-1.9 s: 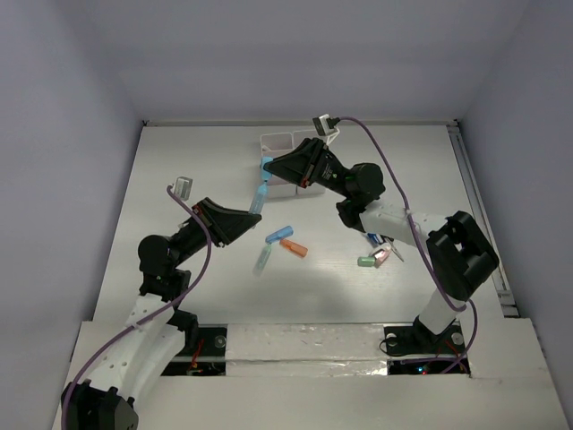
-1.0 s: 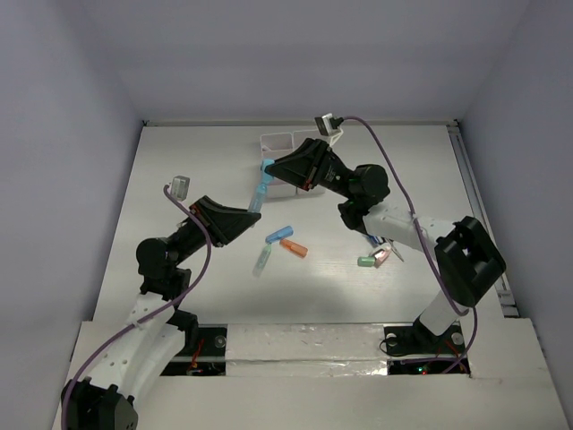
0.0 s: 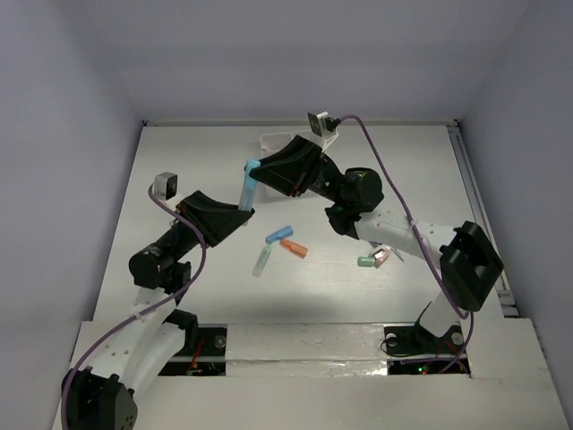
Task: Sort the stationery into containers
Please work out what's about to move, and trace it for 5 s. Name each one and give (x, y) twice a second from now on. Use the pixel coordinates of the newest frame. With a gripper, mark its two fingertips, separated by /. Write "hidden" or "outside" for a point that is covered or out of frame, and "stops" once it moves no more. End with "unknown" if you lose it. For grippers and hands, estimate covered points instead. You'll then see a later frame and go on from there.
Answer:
blue highlighter body: (247, 199) (246, 205) (251, 210) (256, 209) (256, 201) (247, 192) (239, 193) (244, 197) stops
blue highlighter cap: (252, 173) (251, 179) (260, 187) (273, 189) (276, 182) (264, 171) (253, 172) (257, 178) (257, 181) (255, 180) (255, 176)
robot's left gripper: (251, 206)/(250, 207) (249, 211)/(248, 214) (253, 218)/(252, 221) (257, 216)/(256, 219) (254, 203)/(253, 206) (243, 194)/(242, 197) (241, 197)/(240, 200) (244, 204)/(244, 206) stops
robot's right gripper: (249, 175)/(245, 171) (244, 182)/(240, 178) (257, 193)/(253, 189) (271, 198)/(267, 193) (266, 195)/(265, 191) (250, 243)/(253, 227) (260, 229)/(267, 200) (240, 193)/(254, 166) (239, 187)/(252, 165) (244, 175)/(247, 169) (237, 173)/(239, 168)

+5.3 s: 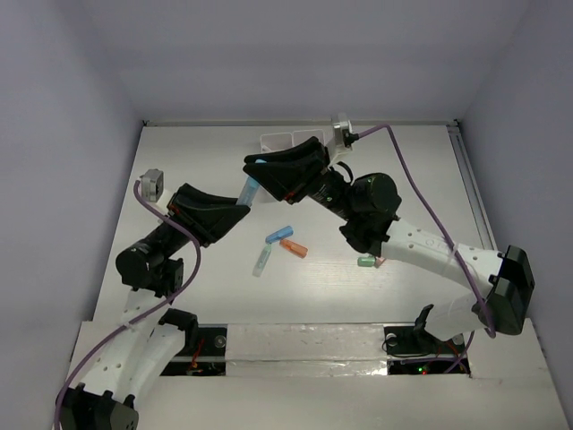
blue highlighter body: (247, 193) (250, 189) (255, 192) (259, 194) (276, 194) (283, 186) (283, 176) (282, 168) (282, 176) (283, 182) (283, 182)
blue highlighter cap: (257, 171) (264, 168) (268, 171) (270, 175) (281, 176) (287, 170) (286, 168) hidden (293, 179) hidden hidden
robot's left gripper: (249, 200)/(249, 203) (251, 194)/(251, 197) (258, 197)/(257, 200) (257, 198)/(257, 206) (240, 197)/(254, 211) (215, 199)/(243, 206) (216, 205)/(245, 211) (226, 220)/(252, 220) (239, 239)/(262, 235) (240, 246)/(260, 241) (215, 215)/(239, 211)
robot's right gripper: (241, 170)/(242, 164) (246, 168)/(246, 162) (250, 172)/(251, 168) (249, 179)/(251, 175) (268, 169)/(271, 167) (277, 163)/(281, 162) (279, 152)/(283, 151) (278, 144)/(282, 143) (273, 147)/(284, 144) (279, 164)/(285, 163) (261, 245)/(273, 239)

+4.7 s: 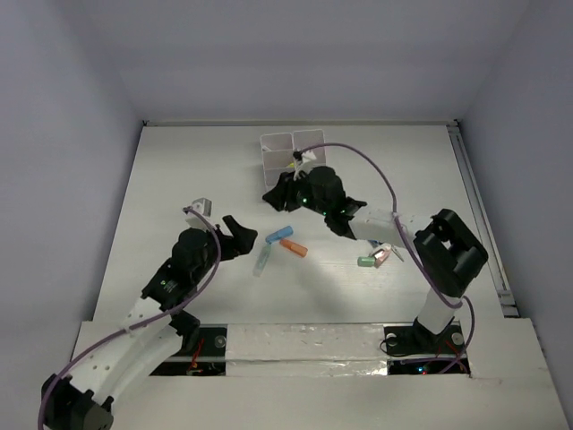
green highlighter body: (262, 259) (262, 259) (262, 259) (259, 244) (255, 226) (251, 208) (244, 204) (241, 206) (241, 211) stops
robot's left gripper: (233, 236)/(254, 231) (215, 218)/(239, 215) (215, 221)/(240, 219) (198, 212)/(222, 213) (218, 225)/(235, 224) (242, 225)/(260, 224) (247, 216)/(259, 216) (252, 214)/(254, 214) (250, 219)/(253, 219) (258, 219)/(260, 220) (247, 219)/(250, 221)
robot's right gripper: (262, 197)/(270, 194) (263, 253)/(277, 248) (250, 261)/(265, 255) (255, 256)/(260, 253) (253, 213)/(259, 211) (245, 201)/(250, 199) (242, 206)/(246, 204) (236, 208)/(240, 206) (260, 209)/(275, 205) (339, 229)/(342, 229) (358, 251)/(373, 252)

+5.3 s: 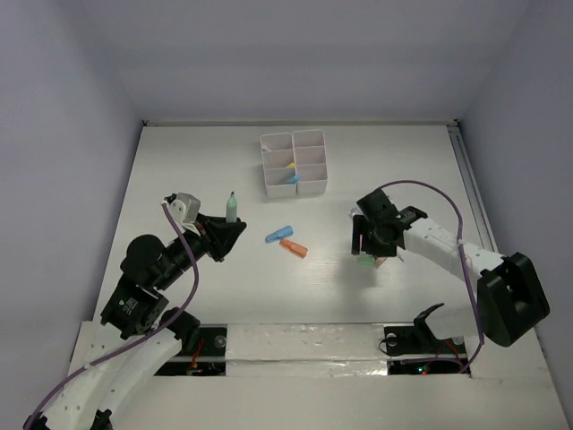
green highlighter cap: (366, 262) (367, 261) (368, 261) (340, 252) hidden (328, 254) stops
robot's right gripper: (355, 253)/(377, 255) (349, 257)/(374, 259) (346, 260)/(370, 262) (322, 252)/(342, 255) (316, 251)/(334, 250) (314, 260)/(331, 245) (317, 260)/(329, 244) (317, 262)/(328, 246) (320, 265)/(332, 249) (321, 259)/(330, 251) (318, 257)/(332, 247)

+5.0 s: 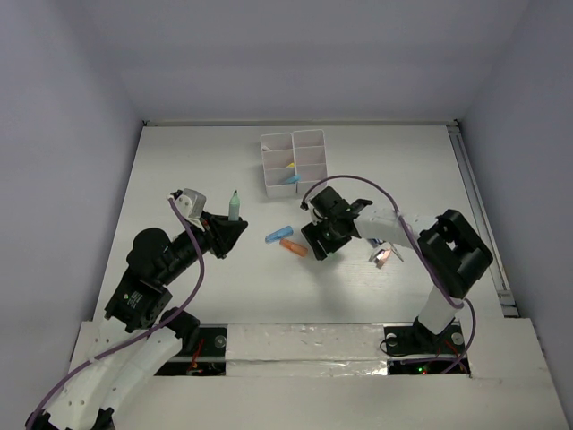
green highlighter body: (234, 210) (234, 210) (235, 209) (238, 209) (248, 210) (263, 209) (270, 204) (273, 202) stops
green highlighter cap: (328, 252) (328, 252) (328, 251) (329, 251) hidden (293, 171) (291, 175) (284, 175) (278, 174) (276, 180) (275, 181)
robot's left gripper: (243, 219)/(246, 221) (244, 219)/(247, 221) (244, 219)/(247, 220) (245, 219)/(248, 220) (264, 225)/(266, 227) (270, 218)/(272, 219) (278, 213)/(281, 214) (281, 208)/(284, 209) stops
robot's right gripper: (318, 257)/(332, 247) (322, 260)/(334, 247) (322, 255)/(328, 247) (324, 251)/(328, 247) (297, 180)/(302, 177) (287, 160)/(291, 159) (288, 163)/(292, 164) (285, 164)/(290, 164) (274, 163)/(280, 163) (273, 169)/(279, 168) (272, 170)/(278, 169)

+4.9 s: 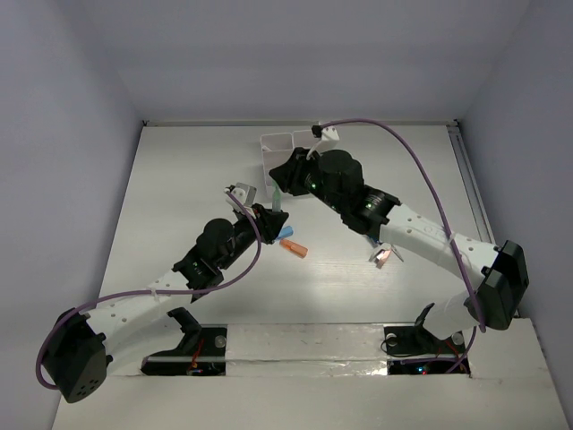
green highlighter body: (277, 202) (275, 201) (275, 200) (276, 203) (277, 209) (278, 212) (281, 214) (284, 215) (289, 192) (280, 177) (278, 180)
green highlighter cap: (275, 181) (275, 182) (275, 185) (276, 189) (279, 195) (281, 197) (286, 202) (287, 196) (289, 178) hidden hidden
robot's left gripper: (283, 211)/(286, 212) (281, 208)/(284, 209) (280, 207)/(284, 208) (281, 210)/(284, 211) (280, 215)/(284, 216) (281, 218)/(284, 219) (283, 221)/(286, 223) (273, 204)/(283, 207) (216, 206)/(244, 211) (201, 211)/(233, 217) (201, 210)/(234, 216)
robot's right gripper: (272, 170)/(278, 169) (272, 171)/(278, 171) (270, 176)/(276, 176) (271, 183)/(277, 183) (274, 191)/(279, 190) (277, 195)/(282, 194) (282, 199)/(287, 200) (287, 185)/(292, 185) (288, 161)/(294, 161) (278, 146)/(284, 146) (277, 148)/(283, 148)

